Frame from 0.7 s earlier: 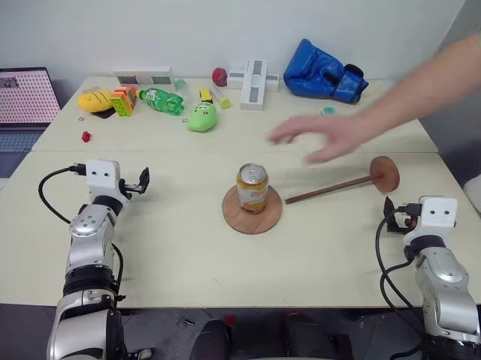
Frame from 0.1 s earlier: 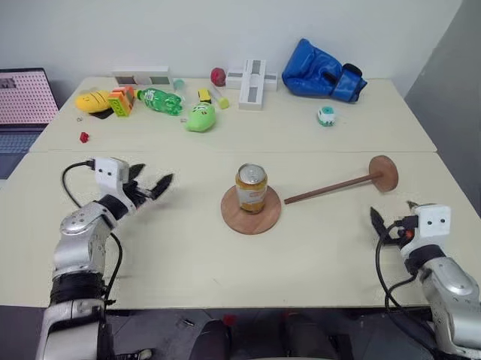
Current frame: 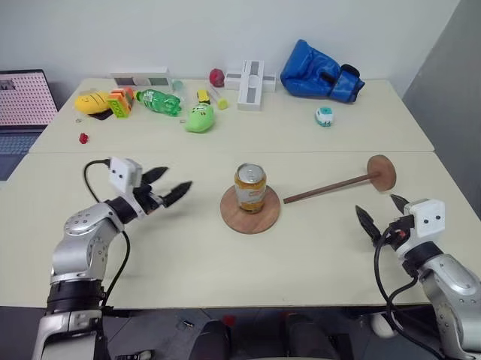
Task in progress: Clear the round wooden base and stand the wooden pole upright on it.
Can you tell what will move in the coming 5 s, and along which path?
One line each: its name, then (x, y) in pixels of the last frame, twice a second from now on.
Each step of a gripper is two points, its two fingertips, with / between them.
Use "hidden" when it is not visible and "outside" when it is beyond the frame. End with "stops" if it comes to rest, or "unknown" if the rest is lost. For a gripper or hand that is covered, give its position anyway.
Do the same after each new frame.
orange drink can: (253, 188) (254, 188) (256, 187) (254, 184) (161, 157) (99, 146) (96, 156) (100, 161) (102, 163) (94, 168) (91, 169)
left gripper: (168, 167)/(192, 182) (216, 178)/(234, 197) (248, 183)/(263, 205) (250, 179)/(266, 200) (156, 160)/(178, 165) (91, 152)/(118, 147) (87, 159)/(114, 154) (79, 180)/(110, 172) (129, 192)/(159, 195) (231, 179)/(242, 213) (239, 179)/(244, 214)
right gripper: (356, 205)/(390, 194) (325, 222)/(352, 200) (307, 231)/(330, 202) (305, 224)/(330, 196) (299, 219)/(324, 190) (294, 224)/(315, 192) (290, 235)/(307, 199) (288, 226)/(306, 186) (301, 204)/(326, 176) (332, 195)/(357, 196) (338, 185)/(353, 185)

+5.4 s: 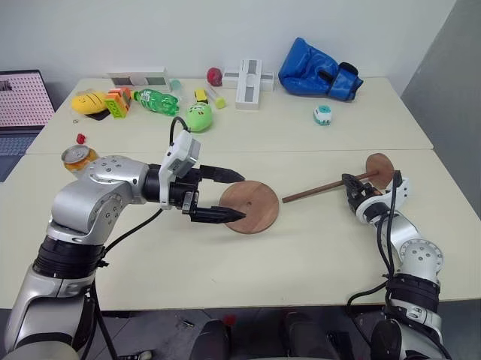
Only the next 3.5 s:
wooden pole with disc top: (351, 180) (348, 168) (319, 108) (284, 130) (263, 141) (246, 147) (245, 145) (248, 142)
left gripper: (245, 179)/(247, 215) (244, 181)/(247, 217) (213, 209)/(229, 237) (204, 212)/(225, 236) (202, 209)/(224, 233) (203, 207)/(225, 232) (206, 207)/(229, 232) (199, 201)/(222, 223)
right gripper: (343, 176)/(350, 176) (342, 167)/(346, 165) (298, 123)/(305, 119) (267, 144)/(273, 139) (250, 156)/(257, 151) (237, 163)/(243, 156) (236, 162)/(242, 155) (249, 195)/(262, 175)

